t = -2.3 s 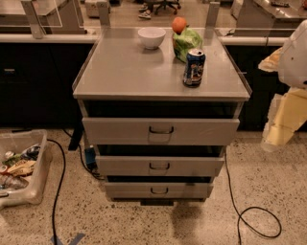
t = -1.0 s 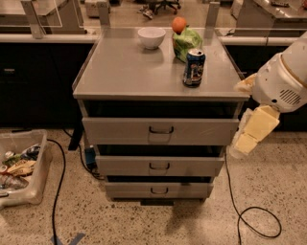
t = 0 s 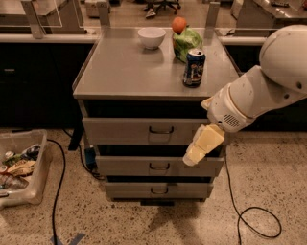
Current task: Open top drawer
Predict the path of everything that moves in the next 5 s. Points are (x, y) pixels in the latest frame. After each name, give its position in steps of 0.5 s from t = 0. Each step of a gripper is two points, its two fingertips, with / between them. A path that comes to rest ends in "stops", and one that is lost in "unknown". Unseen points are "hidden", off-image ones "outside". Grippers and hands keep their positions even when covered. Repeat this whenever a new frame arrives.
robot gripper with yellow fingers: (188, 162)/(202, 104) (187, 164)/(202, 108) (184, 169)/(201, 120) (184, 165)/(204, 120) (185, 160)/(206, 121) (182, 151)/(203, 115) (183, 150)/(204, 118) (184, 151)/(203, 122) (180, 146)/(199, 122) stops

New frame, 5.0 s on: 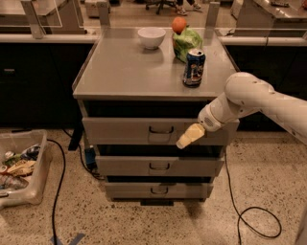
gray drawer with metal handle: (161, 128) (161, 129) (161, 130) (161, 130) (161, 131) (161, 131) (161, 134) (161, 135) (161, 137) stops
robot gripper with yellow fingers: (179, 145)/(197, 122) (179, 146)/(197, 122) (179, 147)/(197, 123) (179, 149)/(198, 124) (180, 150)/(198, 124) (180, 150)/(198, 125) (184, 152)/(201, 127) (184, 154)/(200, 128) (184, 161)/(200, 130) (186, 162)/(200, 127) (187, 163)/(200, 123)

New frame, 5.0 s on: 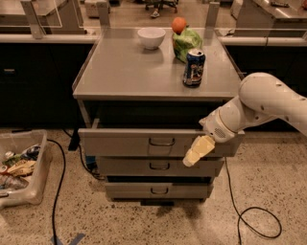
gray drawer with metal handle: (161, 138) (161, 138) (161, 139) (161, 142) (161, 145) (161, 146) (161, 146) (161, 148) (162, 152) (162, 156) (162, 156)
robot gripper with yellow fingers: (187, 163)/(200, 123) (186, 163)/(199, 124) (188, 167)/(201, 127) (191, 173)/(204, 132) (194, 178)/(206, 137) (196, 185)/(209, 140) (194, 180)/(207, 137) (193, 178)/(204, 136) (197, 190)/(208, 146) (200, 201)/(210, 153) (199, 207)/(208, 156)

